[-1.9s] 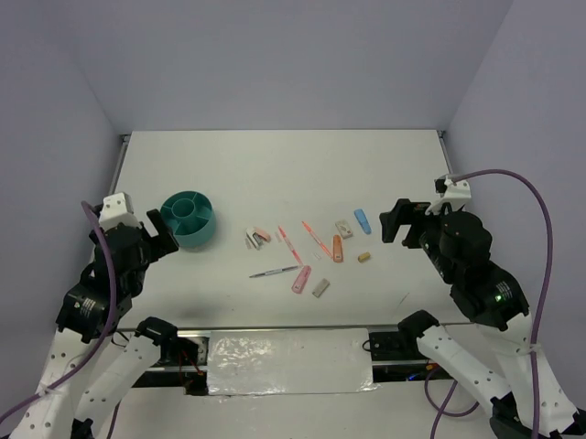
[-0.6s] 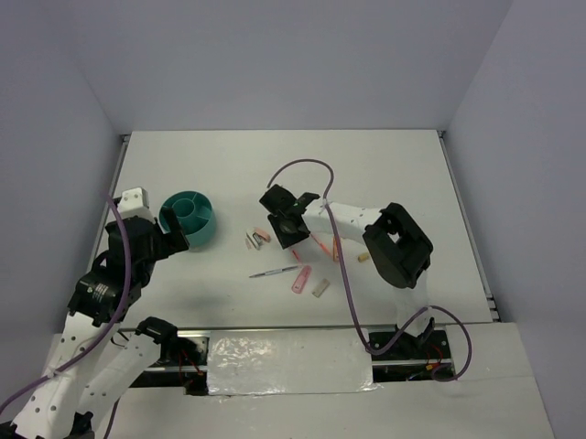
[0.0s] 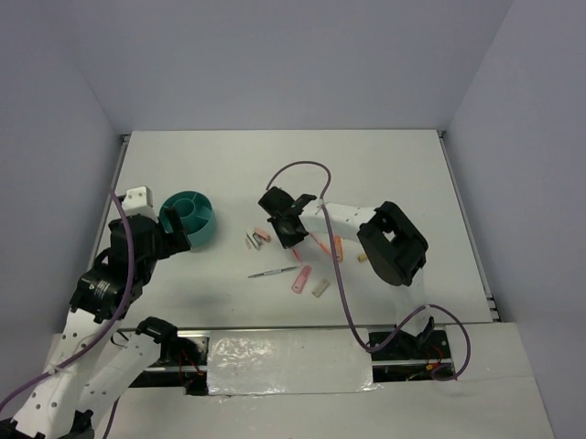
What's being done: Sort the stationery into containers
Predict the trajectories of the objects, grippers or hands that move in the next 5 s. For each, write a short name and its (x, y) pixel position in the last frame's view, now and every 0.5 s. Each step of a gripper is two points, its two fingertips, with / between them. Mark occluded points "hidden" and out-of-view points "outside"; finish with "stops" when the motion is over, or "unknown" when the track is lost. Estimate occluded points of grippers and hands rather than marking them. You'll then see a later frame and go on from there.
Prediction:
pink highlighter pen: (290, 245) (311, 222) (319, 224) (319, 229) (316, 231) (309, 239) (291, 262) (272, 266) (264, 265) stops
clear highlighter cap: (247, 243) hidden hidden hidden hidden hidden (252, 223) stops
robot's left gripper: (149, 235)/(184, 228) (211, 237)/(237, 231) (231, 240)/(246, 236) (234, 242)/(248, 238) (239, 242)/(248, 239) (243, 245)/(244, 244) (251, 216)/(252, 216) stops
robot's right gripper: (291, 244)/(291, 244) (305, 206)/(305, 206) (322, 227)/(322, 227) (319, 230)/(319, 230) (316, 232)/(316, 232) (313, 237)/(313, 237) (287, 262)/(287, 262) (267, 270)/(267, 270) (263, 265)/(263, 265) stops

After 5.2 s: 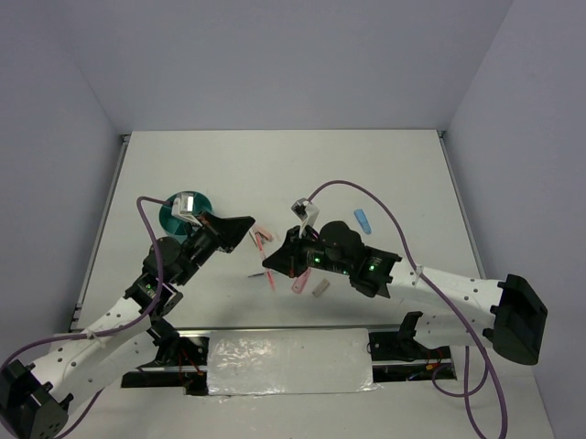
pink highlighter pen: (265, 261) (265, 256) (261, 246) (257, 235) (256, 235) (256, 237) (257, 238) (259, 238) (259, 235) (256, 230) (248, 225)
clear highlighter cap: (253, 226) (253, 226) (251, 218) (247, 207) (246, 208) (246, 211) hidden hidden hidden hidden hidden
robot's left gripper: (252, 218)/(252, 218) (252, 219)/(253, 219) (251, 217)/(252, 217) (255, 216)/(258, 216) (261, 221)/(263, 222) (256, 218)/(259, 220) (245, 202)/(258, 210) (253, 206)/(256, 207) (255, 201)/(256, 201) (249, 207)/(250, 208) (242, 207)/(244, 207)
robot's right gripper: (264, 261)/(264, 261) (264, 255)/(264, 255) (264, 247)/(264, 247) (256, 235)/(256, 235) (247, 241)/(252, 235) (246, 239)/(247, 237) (247, 241)/(248, 239) (248, 242)/(249, 241) (248, 231)/(250, 229) (248, 237)/(250, 235) (242, 238)/(257, 209)

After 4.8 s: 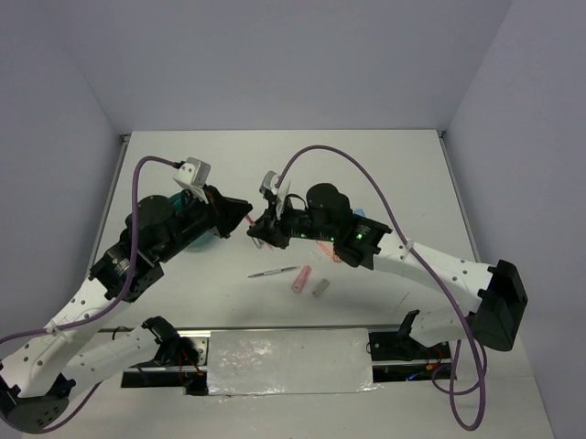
pink highlighter pen: (255, 226) (241, 225) hidden hidden (178, 204) hidden hidden (178, 204) stops
orange highlighter pen: (317, 239) (317, 239) (317, 239) (317, 239) (317, 239) (317, 239) (318, 237) (335, 193) (356, 215) (355, 223) (353, 224)
robot's left gripper: (249, 204)/(251, 205) (217, 188)/(219, 188) (159, 160)/(161, 159) (161, 173)/(163, 172) (156, 196)/(186, 181) (173, 214)/(206, 210) (178, 229)/(210, 226) (239, 223)/(266, 217) (273, 221)/(286, 217) (273, 229)/(285, 225) (272, 234)/(278, 232)
robot's right gripper: (248, 231)/(250, 226) (263, 236)/(283, 211) (292, 243)/(314, 218) (296, 246)/(317, 222) (295, 230)/(320, 214) (311, 240)/(323, 234) (316, 238)/(318, 237) (330, 196)/(332, 195) (356, 214)/(359, 214) (354, 222)/(356, 221) (351, 223)/(353, 222)

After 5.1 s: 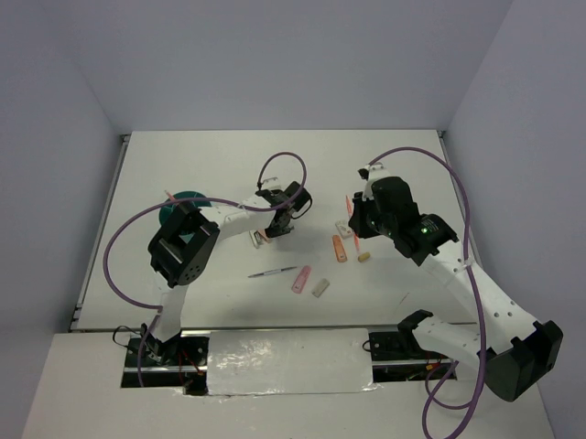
orange highlighter pen: (353, 224) (331, 242) (294, 251) (272, 256) (272, 257) (273, 256) (272, 250) (271, 240) (269, 233) (266, 227) (262, 227)
clear highlighter cap: (277, 237) (281, 235) (274, 224) (270, 221) (267, 219) (267, 220) (266, 218) (263, 211) (261, 206) (259, 200) (254, 199)
robot's left gripper: (273, 233)/(278, 232) (276, 234)/(276, 233) (270, 208)/(270, 208) (269, 212)/(269, 212) (265, 210)/(265, 210) (266, 210)/(266, 210) (265, 210)/(265, 211) (263, 204)/(263, 204) (259, 200)/(259, 201) (265, 211)/(270, 213) (265, 215)/(267, 217)
robot's right gripper: (351, 223)/(353, 222) (333, 235)/(335, 234) (287, 253)/(288, 252) (269, 258)/(270, 257) (270, 256)/(271, 255) (271, 255)/(272, 253) (271, 252)/(272, 251) (271, 244)/(273, 242) (266, 230)/(268, 229) (265, 225)/(266, 223) (255, 232)/(260, 226)

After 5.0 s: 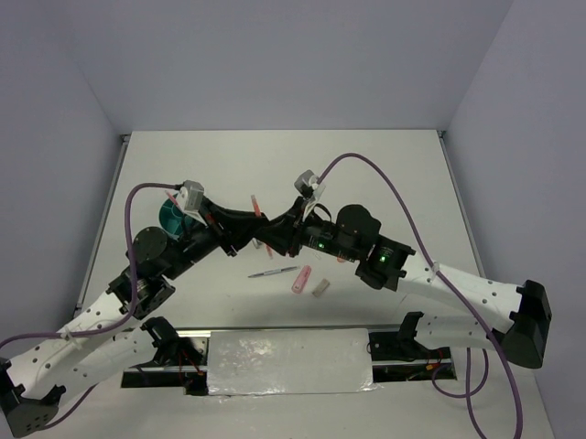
orange highlighter pen: (262, 227) (262, 230) (262, 231) (260, 229) (262, 225) (266, 223) (248, 228) (191, 198) (181, 191) hidden (180, 201)
robot's left gripper: (265, 215)/(267, 217) (251, 202)/(268, 216) (254, 195)/(263, 201) (259, 197)/(261, 198) (260, 195)/(262, 197) (261, 196)/(263, 197) (249, 203)/(252, 203) (174, 173)/(178, 171) (157, 167)/(160, 165) (147, 185)/(166, 170) (166, 197)/(196, 181)
robot's right gripper: (254, 231)/(258, 227) (254, 234)/(256, 232) (254, 239)/(256, 237) (253, 233)/(255, 231) (255, 229)/(257, 227) (261, 230)/(263, 227) (260, 212)/(275, 182) (293, 229)/(312, 203) (301, 239)/(320, 213) (303, 241)/(322, 215) (311, 236)/(335, 229)

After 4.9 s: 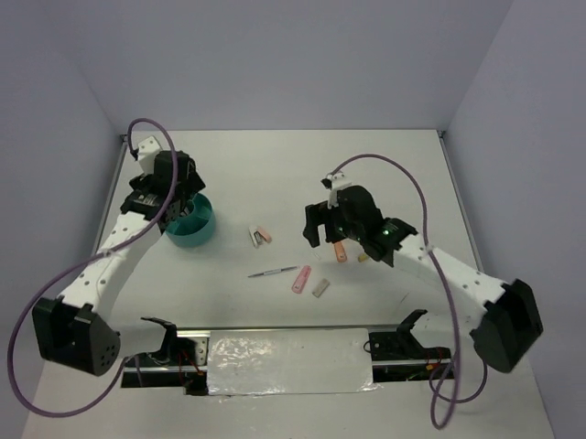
gray-blue pen: (273, 272) (273, 272) (273, 272) (273, 272) (273, 272) (296, 252) (369, 216) (397, 236) (395, 237) (393, 238) (384, 240)
robot's left gripper: (162, 197)/(190, 180) (181, 228)/(211, 227) (187, 228)/(217, 229) (187, 227)/(217, 228) (187, 227)/(216, 228) (176, 226)/(207, 225) (243, 238)/(272, 229) (305, 239)/(327, 227) (309, 252)/(322, 245) (309, 255)/(318, 250) (311, 252)/(311, 252)
robot's right gripper: (304, 232)/(331, 223) (312, 248)/(324, 245) (287, 261)/(299, 253) (272, 273)/(279, 258) (269, 276)/(272, 267) (266, 275)/(266, 273) (384, 214)/(386, 214) (396, 230)/(397, 231) (395, 231)/(397, 231) (393, 233)/(394, 233) (385, 234)/(387, 234)

